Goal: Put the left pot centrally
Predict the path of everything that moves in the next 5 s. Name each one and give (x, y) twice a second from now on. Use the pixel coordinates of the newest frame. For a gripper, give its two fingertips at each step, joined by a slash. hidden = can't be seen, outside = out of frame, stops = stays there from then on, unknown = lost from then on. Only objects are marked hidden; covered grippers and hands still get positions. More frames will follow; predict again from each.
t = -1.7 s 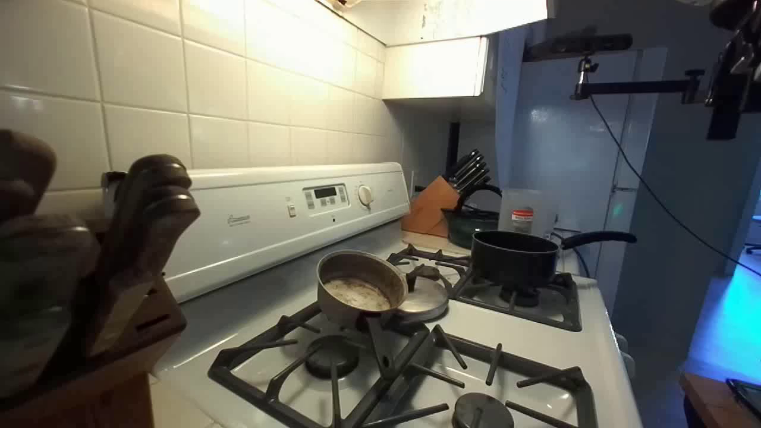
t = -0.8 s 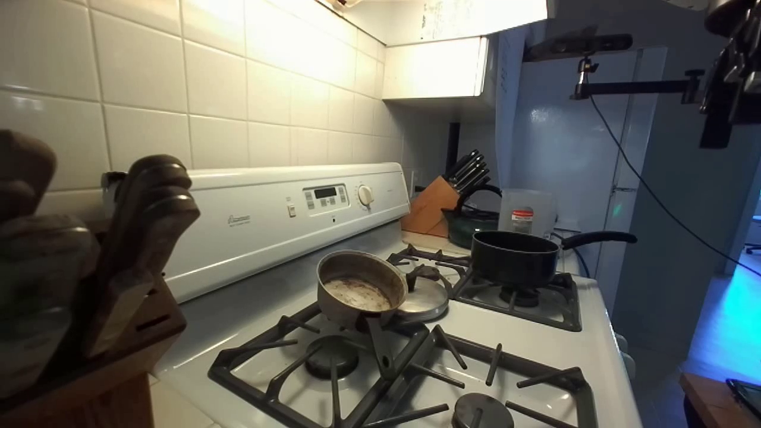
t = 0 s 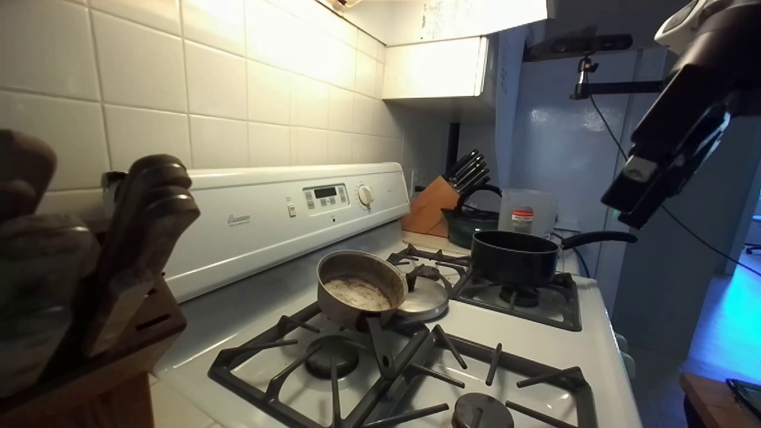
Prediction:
gripper: (623, 224)/(608, 208) (547, 252)/(522, 243) (500, 267)/(462, 269) (499, 273)/(459, 276) (500, 293)/(455, 297) (484, 304)/(433, 304) (456, 308)/(402, 305) (436, 321)/(381, 316) (420, 327)/(366, 321) (409, 328)/(357, 324) (398, 334)/(357, 332)

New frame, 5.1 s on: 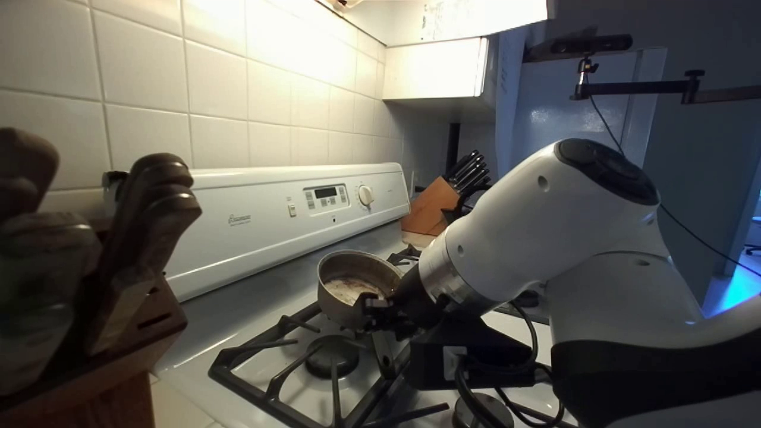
small worn metal saucepan with black handle: (363, 296) (357, 296) (357, 278) (357, 259) (370, 277) (379, 300) (366, 307) (357, 302) (352, 295) (350, 302) (350, 312)
gripper: (396, 336)/(357, 335) (378, 338)/(364, 338) (373, 329)/(360, 328) (377, 290)/(364, 289) (415, 299)/(402, 303) (431, 316)/(419, 321) (427, 326)/(414, 331) (402, 321)/(389, 324) (400, 316)/(388, 318) (409, 334)/(397, 338) (406, 342)/(394, 346)

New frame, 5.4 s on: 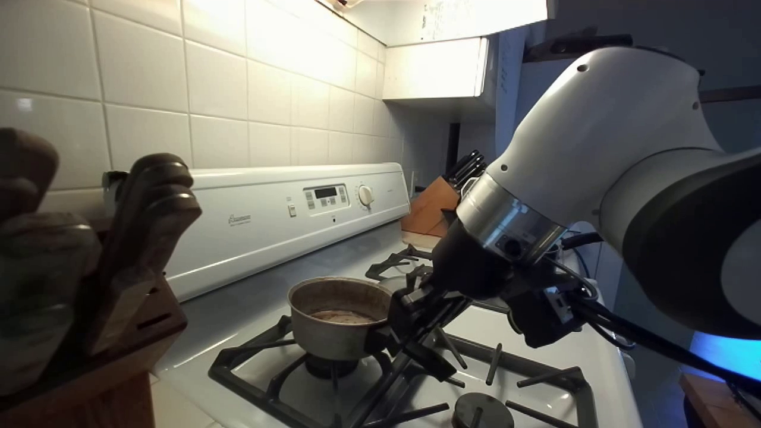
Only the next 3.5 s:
gripper: (402, 346)/(390, 350) (398, 343)/(386, 347) (398, 345)/(387, 348) (400, 332)/(374, 339) (403, 294)/(358, 299) (413, 216)/(367, 213) (456, 192)/(418, 201) (502, 187)/(482, 197)

